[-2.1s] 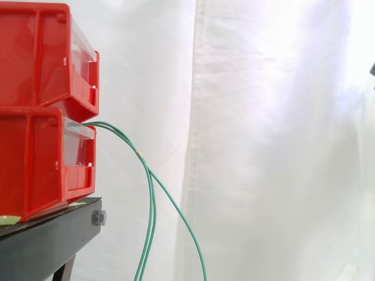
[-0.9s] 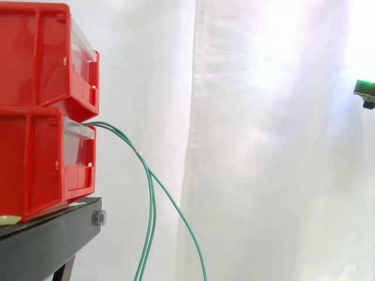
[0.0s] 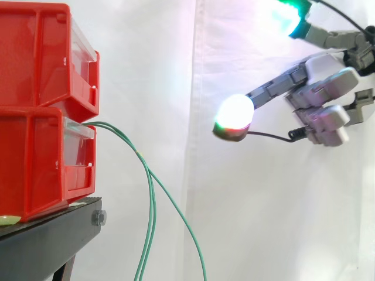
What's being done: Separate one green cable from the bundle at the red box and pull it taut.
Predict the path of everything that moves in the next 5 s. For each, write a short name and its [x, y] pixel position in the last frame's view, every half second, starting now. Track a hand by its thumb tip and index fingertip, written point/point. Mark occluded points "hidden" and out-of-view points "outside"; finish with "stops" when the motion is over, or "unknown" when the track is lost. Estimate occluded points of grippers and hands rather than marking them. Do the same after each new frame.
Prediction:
green cable: [159, 182] [159, 182] [159, 182] [159, 182] [159, 182] [159, 182] [171, 177] [183, 171] stops
green cable with yellow tag 1: [151, 188] [151, 188] [151, 188] [151, 188] [151, 188] [151, 188] [163, 181] [177, 175] [182, 173] [186, 172] [185, 170]
green cable with yellow tag 2: [153, 186] [153, 186] [153, 186] [153, 186] [153, 186] [153, 186] [164, 180] [177, 173] [182, 172] [187, 171] [186, 169]
five-fingered robot hand: [274, 16]/[231, 111] [233, 89]/[185, 181] [196, 118]/[129, 227] [186, 88]/[116, 200] [180, 70]/[111, 186] [180, 72]/[117, 191] [176, 83]/[131, 181] [173, 93]/[147, 168] [173, 94]/[155, 166] [183, 155]/[169, 174] [178, 110]/[172, 176]

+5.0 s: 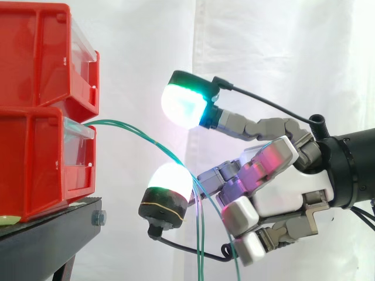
green cable: [185, 169] [184, 170] [184, 171] [166, 176] [166, 176] [152, 175] [147, 178] [146, 176] [149, 166] [146, 177] [149, 175]
green cable with yellow tag 1: [185, 170] [184, 171] [184, 172] [162, 180] [161, 180] [149, 181] [141, 180] [140, 178] [141, 172] [140, 179] [142, 177]
green cable with yellow tag 2: [186, 169] [186, 171] [185, 172] [163, 180] [162, 180] [152, 181] [145, 180] [144, 178] [147, 172] [145, 179] [147, 177]
five-fingered robot hand: [178, 110]/[172, 176] [178, 112]/[170, 178] [178, 114]/[169, 180] [171, 140]/[164, 180] [171, 109]/[157, 181] [160, 83]/[132, 170] [158, 78]/[127, 171] [163, 84]/[128, 173] [166, 70]/[124, 151] [181, 104]/[142, 181] [187, 107]/[146, 178]

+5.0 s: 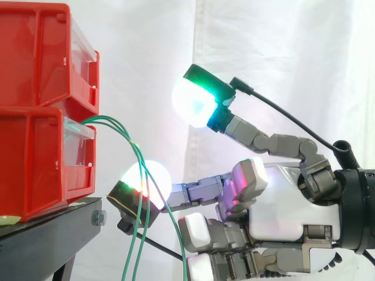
green cable: [149, 175] [149, 178] [150, 178] [150, 178] [150, 178] [152, 177] [177, 168] [187, 161] [190, 160] [197, 161] [207, 162]
green cable with yellow tag 1: [142, 177] [144, 180] [144, 180] [143, 180] [141, 180] [139, 180] [147, 176] [151, 173] [152, 173] [150, 174] [150, 176]
green cable with yellow tag 2: [147, 177] [148, 180] [148, 180] [147, 180] [145, 180] [141, 180] [150, 176] [155, 173] stops
five-fingered robot hand: [187, 107]/[146, 178] [192, 121]/[152, 193] [191, 126]/[145, 201] [179, 117]/[125, 206] [165, 105]/[106, 208] [156, 89]/[97, 200] [160, 72]/[107, 184] [163, 63]/[113, 174] [167, 60]/[114, 173] [154, 97]/[117, 168] [143, 127]/[120, 163]

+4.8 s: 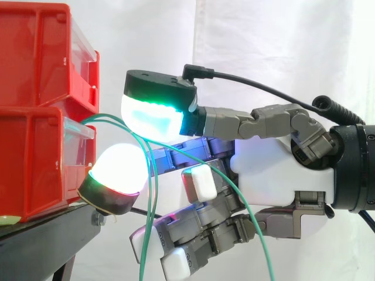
green cable: [202, 162] [214, 162] [232, 155] [243, 147] [237, 137] [230, 128] [227, 121] [225, 105] [223, 85] [223, 82] [224, 78]
green cable with yellow tag 1: [149, 175] [152, 176] [161, 173] [182, 162] [205, 150] [228, 137] [244, 127] [249, 111] [255, 94] [217, 117] [122, 176]
green cable with yellow tag 2: [156, 174] [158, 176] [165, 172] [183, 161] [206, 149] [229, 137] [245, 127] [251, 111] [257, 94] [256, 94] [252, 94]
five-fingered robot hand: [144, 124]/[120, 164] [143, 131]/[122, 163] [148, 131]/[127, 158] [166, 129]/[151, 157] [191, 122]/[177, 151] [216, 115]/[204, 144] [236, 111]/[225, 139] [245, 97]/[232, 124] [248, 78]/[232, 104] [248, 71]/[233, 104] [242, 51]/[234, 105]

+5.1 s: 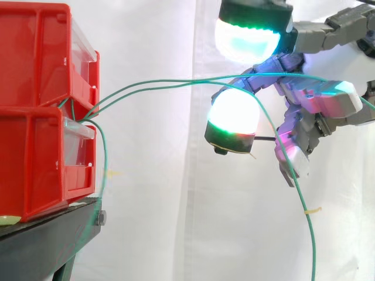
green cable: [224, 77] [223, 77] [221, 77] [221, 81] [221, 78] [221, 77] [220, 73] [219, 68] [219, 69] [224, 83] [224, 86]
green cable with yellow tag 1: [103, 187] [113, 187] [135, 181] [111, 186] [108, 185] [122, 184] [124, 184] [122, 185] [113, 185] stops
green cable with yellow tag 2: [251, 94] [253, 94] [254, 94] [253, 95] [171, 162] [162, 172] stops
five-fingered robot hand: [240, 47]/[234, 105] [248, 68]/[237, 104] [240, 41]/[238, 103] [252, 77]/[237, 104] [264, 54]/[239, 101] [242, 15]/[239, 100] [240, 25]/[236, 84] [245, 42]/[234, 68] [236, 1]/[234, 70] [231, 36]/[238, 104] [235, 60]/[237, 108]

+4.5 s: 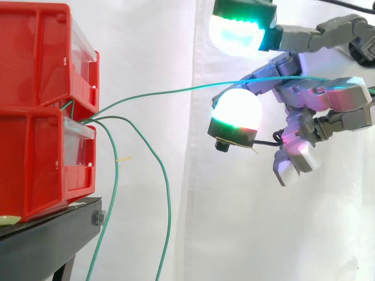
green cable: [224, 83] [224, 87] [225, 90] [225, 89] [225, 89] [241, 92] [259, 94] [275, 97] [273, 93] [273, 94] [271, 97]
five-fingered robot hand: [231, 39]/[238, 105] [236, 62]/[237, 109] [241, 85]/[236, 112] [241, 86]/[235, 109] [240, 82]/[233, 106] [240, 80]/[231, 104] [239, 78]/[230, 102] [239, 76]/[229, 101] [240, 76]/[229, 101] stops

